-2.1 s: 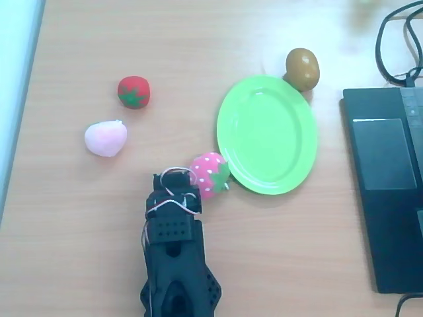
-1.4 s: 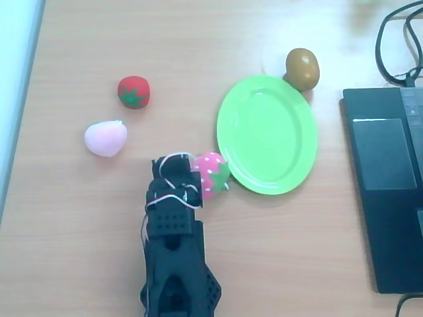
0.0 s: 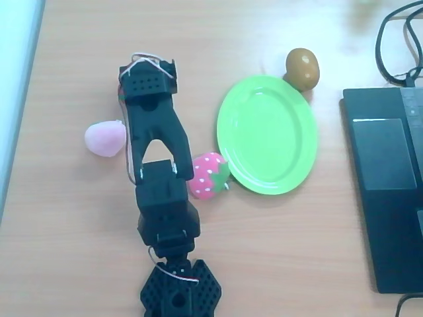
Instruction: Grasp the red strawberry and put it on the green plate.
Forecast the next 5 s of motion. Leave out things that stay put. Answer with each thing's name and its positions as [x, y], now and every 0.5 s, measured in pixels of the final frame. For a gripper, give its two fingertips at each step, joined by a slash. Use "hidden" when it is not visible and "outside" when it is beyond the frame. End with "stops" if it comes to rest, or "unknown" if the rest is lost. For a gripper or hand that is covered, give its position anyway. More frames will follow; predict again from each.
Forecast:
gripper: [156, 107]/[147, 87] [132, 102]/[133, 86] [129, 95]/[137, 67] [129, 97]/[143, 64] [134, 105]/[149, 68] [136, 108]/[151, 69] [135, 111]/[146, 69] [132, 111]/[140, 74] [132, 110]/[139, 79] [134, 105]/[141, 79] [130, 106]/[136, 81]

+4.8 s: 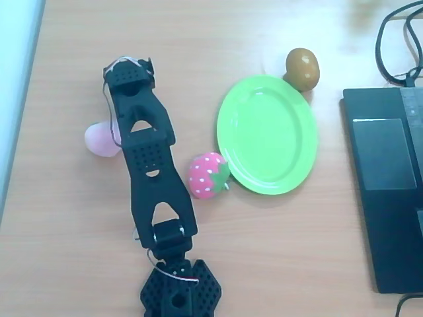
red strawberry: hidden hidden hidden hidden [238, 121] [240, 128] [243, 136] [245, 143] [247, 146] stops
gripper: [134, 105]/[140, 80] [123, 105]/[128, 79] [145, 92]/[155, 66] [204, 121]/[214, 94] [234, 136]/[241, 108] [240, 155]/[247, 130] [240, 161]/[249, 138] [231, 157]/[244, 125] [204, 137]/[219, 101] [172, 104]/[177, 79] [168, 100]/[168, 93]

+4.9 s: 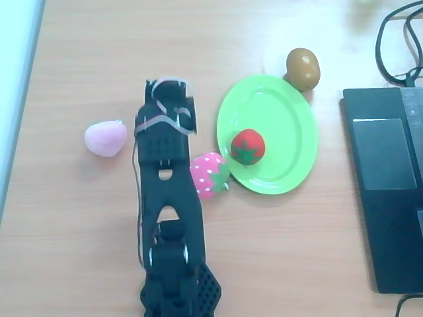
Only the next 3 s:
gripper: [168, 98]/[168, 86] [169, 130]/[169, 130] [168, 157]/[168, 157] [175, 164]/[175, 164] [175, 199]/[175, 199] stops

